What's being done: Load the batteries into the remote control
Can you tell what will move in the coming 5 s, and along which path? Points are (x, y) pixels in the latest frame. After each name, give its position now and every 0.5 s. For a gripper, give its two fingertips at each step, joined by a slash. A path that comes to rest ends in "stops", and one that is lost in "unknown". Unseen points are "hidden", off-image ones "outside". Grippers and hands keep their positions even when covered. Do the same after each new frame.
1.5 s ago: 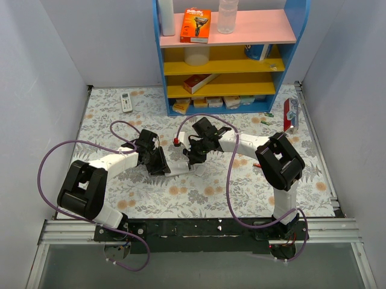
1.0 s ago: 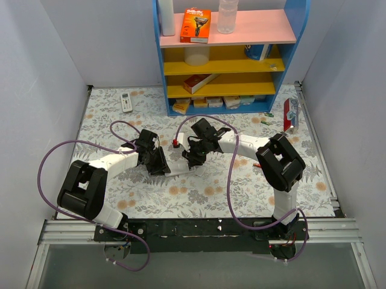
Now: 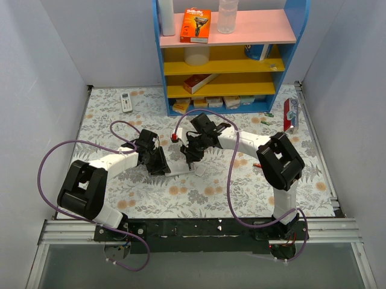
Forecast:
white remote control: (179, 169) (179, 169) (179, 169) (179, 169) (179, 169) (177, 169) (174, 170) (175, 167) (175, 163) (176, 159) (190, 151)
robot's left gripper: (165, 173)/(170, 171) (165, 173)/(170, 171) (165, 173)/(170, 171) (165, 173)/(170, 171) (159, 175)/(173, 168) (154, 178)/(171, 169) (154, 178)/(171, 167) (161, 165)/(174, 155) (174, 159)/(177, 157) (177, 155)/(180, 154) (186, 150)/(190, 151)
robot's right gripper: (187, 161)/(187, 158) (187, 162)/(187, 161) (190, 166)/(190, 166) (190, 163)/(190, 162) (192, 161)/(197, 159) (193, 166)/(196, 166) (192, 167)/(192, 167) (191, 166)/(191, 166) (190, 166)/(190, 166) (191, 160)/(198, 161) (203, 162)/(210, 163)

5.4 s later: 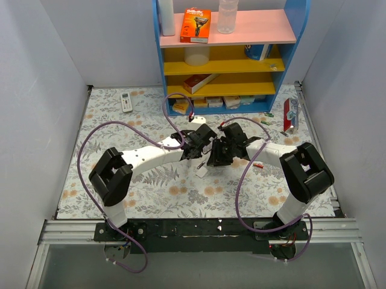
white remote control: (199, 150) (185, 155) (169, 165) (163, 169) stops
robot's left gripper: (188, 151)/(192, 152) (173, 155)/(177, 154) (161, 164)/(164, 162) stops
robot's right gripper: (208, 163)/(214, 164) (202, 157)/(208, 158) (203, 162)/(208, 163) (203, 162)/(207, 163) (204, 163)/(209, 161) (201, 166)/(205, 163) (207, 169)/(211, 165) (210, 167)/(213, 162) (202, 157)/(216, 152) (202, 161)/(210, 162) (203, 162)/(207, 164)

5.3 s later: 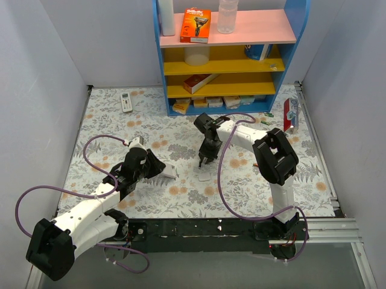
white remote control: (162, 170) (162, 170) (162, 170) (162, 170) (163, 166) (170, 154) (177, 142) (177, 138) (176, 136) stops
black battery: (200, 165) (198, 164) (199, 164) (198, 164) (199, 159) (196, 140) (193, 128) (191, 130) stops
robot's left gripper: (161, 166)/(164, 164) (161, 166)/(164, 164) (161, 166)/(164, 164) (161, 166)/(164, 164) (162, 167)/(165, 165) (166, 150)/(169, 149) (173, 139)/(174, 139) (172, 135)/(173, 135) stops
robot's right gripper: (203, 162)/(206, 163) (201, 160)/(206, 162) (194, 153)/(201, 155) (198, 160)/(202, 160) (200, 162)/(201, 162) (196, 125)/(197, 125) (192, 121)/(192, 120) (190, 123)/(190, 123) (190, 123)/(190, 123) (188, 124)/(188, 124) (187, 125)/(189, 124)

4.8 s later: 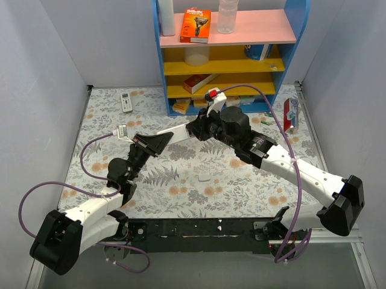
robot's right gripper: (188, 125)/(188, 125) (185, 127)/(189, 125) (184, 127)/(191, 124) (187, 124)/(199, 117) (188, 115)/(199, 106) (185, 128)/(194, 123) (185, 127)/(193, 123) (186, 128)/(190, 126) (184, 129)/(189, 126) (182, 128)/(190, 124) (180, 129)/(187, 124)

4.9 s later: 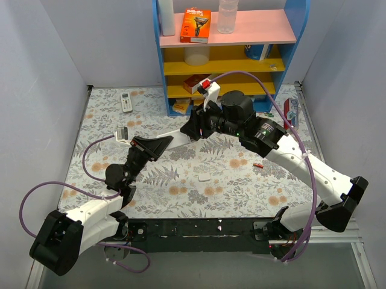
white remote control: (177, 139) (177, 139) (177, 140) (180, 140) (181, 141) (182, 141) (183, 141) (183, 141) (182, 142) (180, 147) (178, 151)
black battery: (192, 136) (192, 136) (192, 137) (194, 138) (196, 139) (197, 140) (198, 141) (198, 141) (197, 141) (195, 146) (192, 152)
robot's left gripper: (172, 135)/(171, 135) (172, 135)/(171, 135) (172, 135)/(172, 135) (175, 137)/(174, 137) (177, 137)/(176, 138) (178, 137)/(177, 138) (178, 138)/(178, 138) (179, 138)/(178, 138) (178, 137)/(178, 137) (178, 137)/(178, 138) (176, 148)/(178, 148)
robot's right gripper: (181, 129)/(188, 123) (177, 130)/(183, 124) (173, 127)/(181, 115) (191, 130)/(193, 118) (196, 134)/(196, 127) (196, 136)/(196, 130) (196, 134)/(196, 132) (195, 135)/(195, 135) (195, 134)/(196, 130) (195, 133)/(200, 127) (209, 154)/(217, 153)

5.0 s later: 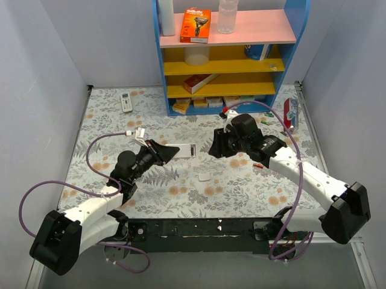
white remote control: (179, 151) (180, 152) (191, 151) (205, 156) (204, 159) (188, 152) (177, 157) (169, 163) (172, 164) (174, 171) (177, 175)
black battery: (192, 151) (188, 154) hidden hidden hidden (196, 156) (207, 148) (217, 146) (220, 149) (219, 150) (212, 156)
robot's left gripper: (176, 147)/(178, 147) (172, 149)/(175, 148) (185, 153)/(189, 153) (187, 157)/(191, 158) (183, 159)/(187, 160) (181, 154)/(185, 154) (177, 156)/(181, 155) (168, 160)/(171, 158) (170, 161)/(173, 159) (167, 173)/(174, 167) (159, 180)/(175, 168)
robot's right gripper: (208, 152)/(216, 150) (205, 162)/(213, 162) (205, 167)/(214, 167) (207, 168)/(216, 169) (207, 167)/(216, 169) (206, 167)/(215, 168) (201, 148)/(209, 148) (211, 139)/(220, 138) (217, 147)/(221, 146) (218, 148)/(218, 148) (210, 152)/(210, 152)

